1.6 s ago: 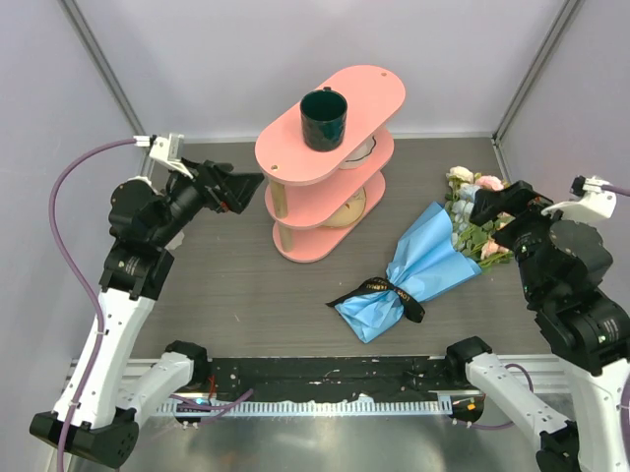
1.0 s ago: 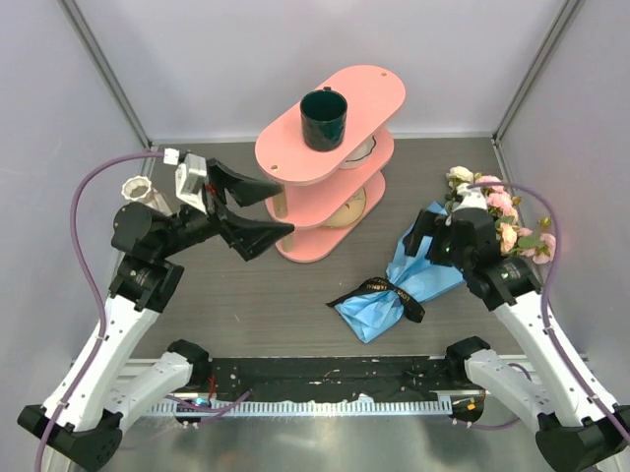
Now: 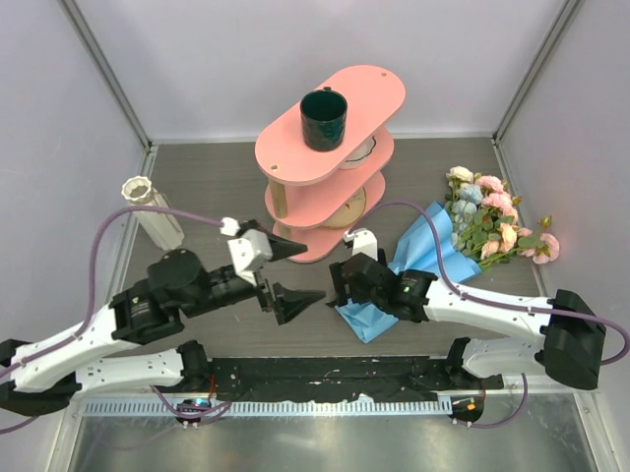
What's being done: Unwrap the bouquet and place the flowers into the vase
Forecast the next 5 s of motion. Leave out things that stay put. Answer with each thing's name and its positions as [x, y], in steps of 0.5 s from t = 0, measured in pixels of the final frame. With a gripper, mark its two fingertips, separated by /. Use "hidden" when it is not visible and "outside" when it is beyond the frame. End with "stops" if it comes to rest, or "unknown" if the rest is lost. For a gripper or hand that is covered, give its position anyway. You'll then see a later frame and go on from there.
robot's left gripper: [309, 249]/[327, 292] [283, 228]/[310, 264] [289, 229]/[317, 265] [293, 230]/[321, 265] [295, 231]/[323, 266] [313, 235]/[341, 269] [340, 271]/[361, 298] [339, 275]/[360, 291] [348, 285]/[363, 296] [359, 287]/[365, 292] [360, 286]/[360, 286]
robot's right gripper: [339, 289]/[367, 279] [342, 284]/[353, 276] [350, 282]/[359, 275] [352, 286]/[360, 280] [356, 285]/[356, 285] [360, 262]/[360, 262] [367, 268]/[367, 268] stops

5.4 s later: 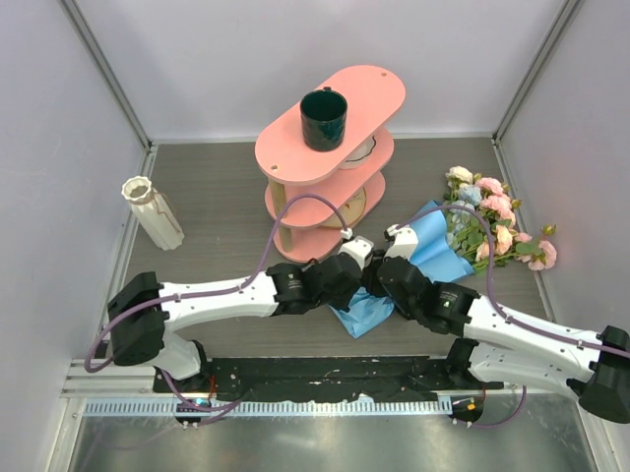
black ribbon with gold lettering: [382, 282] [383, 282] [387, 272] [395, 256] [399, 250] [396, 263] [394, 261] [398, 265] [400, 273] [374, 279] [366, 289]
robot's left gripper: [351, 293]/[351, 293] [343, 292]/[343, 292] [340, 303]/[340, 303] [339, 313]/[339, 313] [340, 314]/[340, 314] [338, 276]/[338, 276] [305, 235]/[305, 235] [278, 223]/[278, 223] [263, 218]/[263, 218] [268, 219]/[271, 220] [251, 216]/[288, 222]
robot's right gripper: [364, 271]/[370, 271] [368, 270]/[368, 270] [387, 253]/[387, 253] [410, 200]/[410, 200] [435, 178]/[435, 178] [435, 213]/[435, 213] [458, 215]/[458, 215] [534, 223]/[534, 223] [550, 239]/[550, 239] [467, 264]/[467, 264] [405, 305]/[405, 305]

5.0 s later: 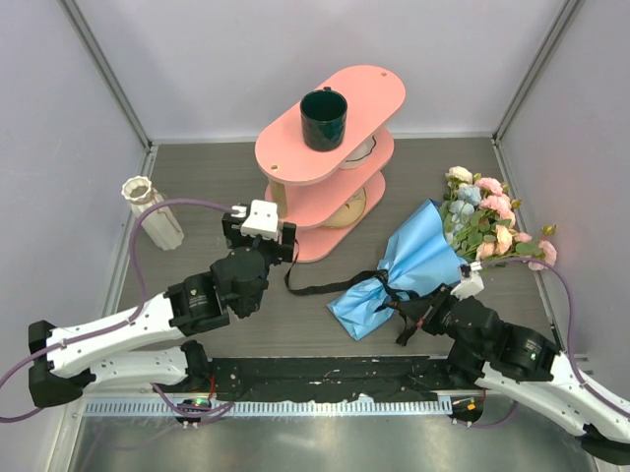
black ribbon with gold lettering: [364, 289] [382, 290] stops
robot's left gripper: [252, 216]/[287, 222] [270, 219]/[309, 233] [335, 261]/[361, 286] [345, 275]/[367, 298] [356, 294]/[369, 306] [359, 302]/[368, 309] [360, 305]/[369, 311] [359, 309]/[368, 315] stops
robot's right gripper: [400, 304]/[400, 304] [470, 279]/[470, 284] [430, 263]/[449, 277] [401, 280]/[404, 280] [392, 296]/[394, 296] [391, 297]/[396, 297] [393, 285]/[402, 286] [389, 288]/[395, 288] [385, 289]/[396, 290] [390, 287]/[390, 287] [398, 284]/[398, 284]

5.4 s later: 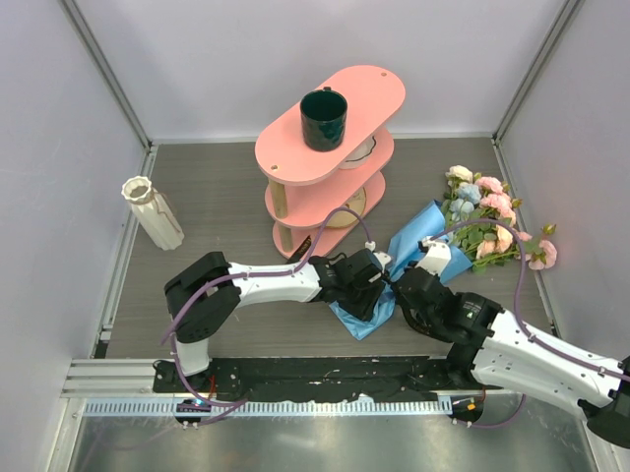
black ribbon with gold lettering: [378, 288] [379, 293] [379, 294] [379, 294] [380, 291] [383, 287] [397, 272] [467, 242] [536, 243] [513, 269] [445, 272]
robot's left gripper: [361, 312]/[370, 317] [361, 312]/[369, 317] [361, 312]/[369, 317] [361, 312]/[369, 317] [360, 311]/[368, 316] [360, 312]/[368, 316] [360, 312]/[368, 316] [360, 312]/[368, 316] [360, 312]/[368, 316] [360, 312]/[369, 317] [370, 284]/[384, 307]
robot's right gripper: [397, 284]/[398, 284] [383, 292]/[392, 294] [388, 288]/[399, 288] [387, 287]/[395, 287] [393, 287]/[393, 287] [400, 276]/[400, 276] [421, 235]/[421, 235] [530, 149]/[530, 149] outside outside [434, 186]/[434, 186]

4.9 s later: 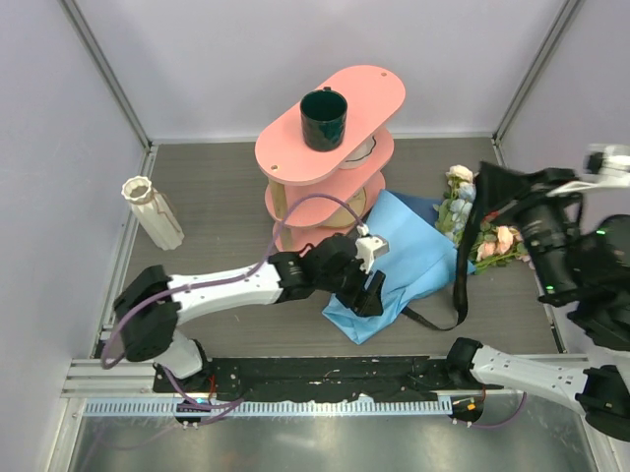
black ribbon with gold lettering: [461, 263] [409, 295] [397, 296] [386, 297] [368, 288] [351, 276] [344, 275] [339, 273] [335, 265] [347, 259] [372, 275]
blue wrapping paper: [397, 263] [396, 263] [389, 261] [381, 259] stops
robot's left gripper: [367, 299]/[382, 312] [351, 264]/[365, 300] [340, 253]/[359, 288] [347, 264]/[348, 264] [316, 234]/[316, 234] [301, 226]/[302, 226] [297, 223]/[297, 223] [292, 220]/[293, 220] [288, 218]/[288, 218] [291, 220]/[304, 229] [328, 245]/[344, 285]
robot's right gripper: [484, 162]/[484, 162] [366, 232]/[366, 232] [330, 250]/[330, 250] [328, 244]/[331, 242] [358, 252]/[388, 237] [327, 284]/[351, 263] [314, 291]/[333, 272] [326, 266]/[337, 259] [321, 271]/[328, 266] [355, 244]/[355, 244] [383, 250]/[383, 250]

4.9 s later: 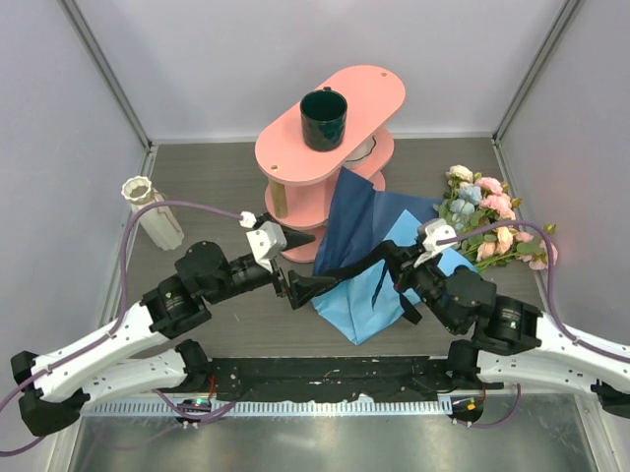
black ribbon with gold lettering: [375, 274] [365, 276] [356, 278] [345, 272] [311, 250] [238, 195] [221, 148] [247, 184] [249, 194] stops
robot's left gripper: [315, 238]/[334, 277] [348, 267]/[356, 304] [357, 274]/[365, 307] [352, 259]/[356, 269] [320, 239]/[320, 239] [223, 163]/[224, 163] [208, 114]/[209, 113] [239, 170]/[246, 167] [214, 165]/[241, 150] [256, 140]/[281, 142] [326, 194]/[343, 211]
robot's right gripper: [381, 246]/[381, 246] [355, 261]/[355, 261] [337, 253]/[337, 253] [330, 246]/[330, 246] [354, 246]/[384, 233] [408, 245]/[435, 236] [399, 249]/[427, 240] [393, 249]/[423, 241] [377, 251]/[411, 247] [372, 239]/[410, 238] [392, 263]/[404, 264]

